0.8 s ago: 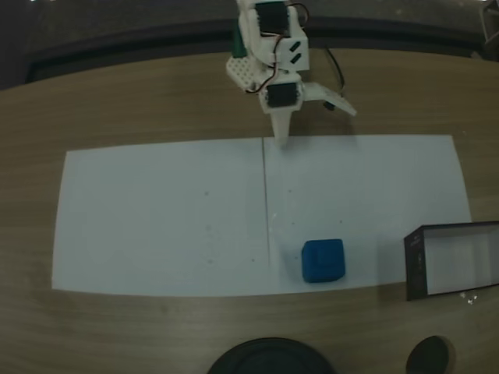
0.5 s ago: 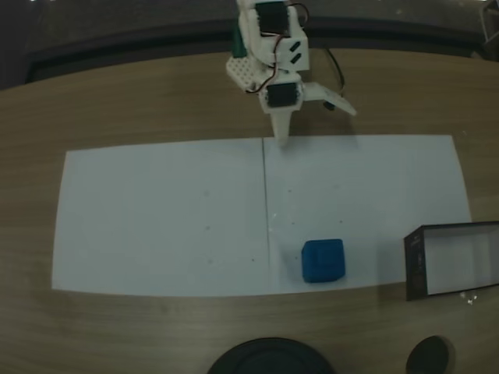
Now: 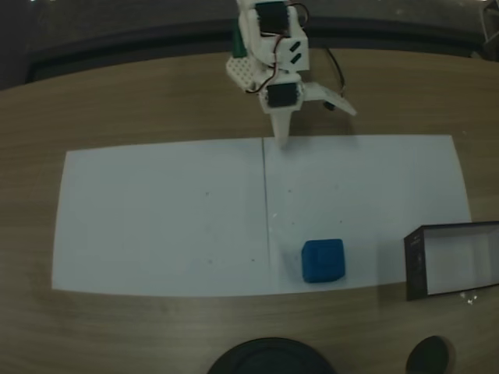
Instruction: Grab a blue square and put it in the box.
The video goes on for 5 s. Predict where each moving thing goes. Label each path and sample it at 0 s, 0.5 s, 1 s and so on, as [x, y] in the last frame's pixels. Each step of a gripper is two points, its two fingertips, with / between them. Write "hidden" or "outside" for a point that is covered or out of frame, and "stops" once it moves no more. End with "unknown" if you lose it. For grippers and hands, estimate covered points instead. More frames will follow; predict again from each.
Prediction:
blue cube: [323, 261] [323, 261] [323, 261] [323, 261] [323, 261] [321, 259] [384, 231] [470, 208] [491, 219] [472, 241] [458, 252]
white robot gripper: [280, 146]/[282, 143] [291, 145]/[304, 144] [303, 153]/[325, 167] [316, 196]/[336, 229] [322, 232]/[339, 273] [321, 241]/[335, 275] [376, 214]/[403, 240] [453, 192]/[485, 215] [477, 206]/[497, 225] [465, 218]/[497, 233] [450, 184]/[469, 193]

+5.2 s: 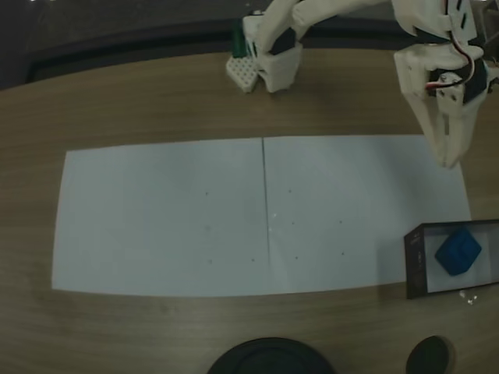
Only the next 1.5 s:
white robot gripper: [443, 164]/[451, 167] [325, 69]/[331, 70] [306, 104]/[311, 104] [288, 139]/[292, 138]

